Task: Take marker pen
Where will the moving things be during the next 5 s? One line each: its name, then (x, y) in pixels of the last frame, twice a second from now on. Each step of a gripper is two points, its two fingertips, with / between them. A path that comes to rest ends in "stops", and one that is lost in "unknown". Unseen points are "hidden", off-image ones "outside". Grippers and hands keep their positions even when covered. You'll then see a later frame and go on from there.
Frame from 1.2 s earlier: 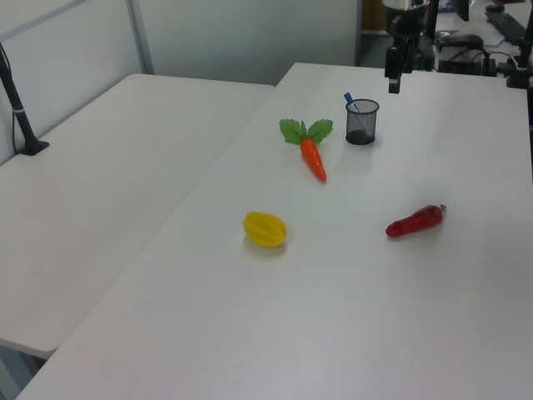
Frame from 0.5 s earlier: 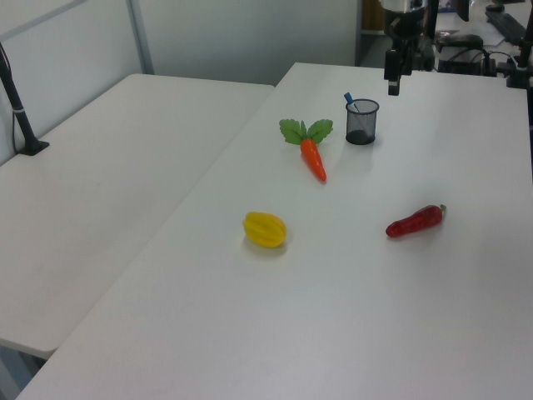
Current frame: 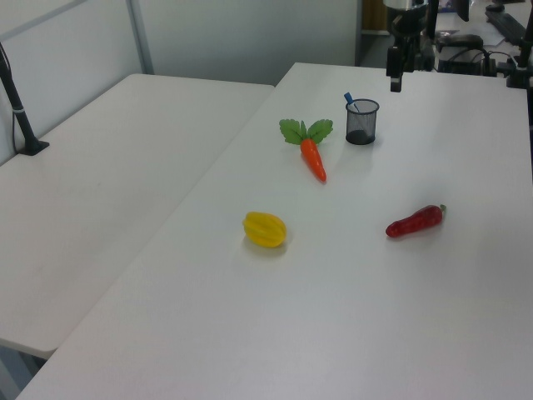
blue and white marker pen: (357, 116) (357, 116) (357, 116) (357, 116) (357, 116) (357, 116) (357, 116) (358, 116) (357, 104) (356, 78) (356, 76)
gripper: (407, 73)/(395, 91) (414, 60)/(400, 76) (402, 54)/(385, 69) (379, 58)/(360, 72) (363, 77)/(346, 89) (357, 86)/(343, 96) (350, 92)/(343, 97) (349, 94)/(345, 97) (347, 86)/(343, 89) (347, 53)/(343, 56) (346, 49)/(342, 51)

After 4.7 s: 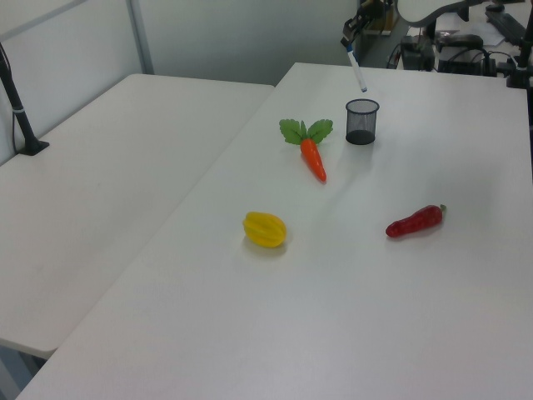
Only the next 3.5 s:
blue and white marker pen: (356, 66) (357, 88) (369, 120) (377, 149) (378, 171) (369, 191) (366, 195) (366, 195)
gripper: (348, 42)/(344, 44) (343, 63)/(339, 66) (348, 100)/(345, 103) (355, 126)/(352, 129) (354, 156)/(351, 160) (352, 162)/(348, 168) (354, 147)/(341, 167) (379, 100)/(368, 120)

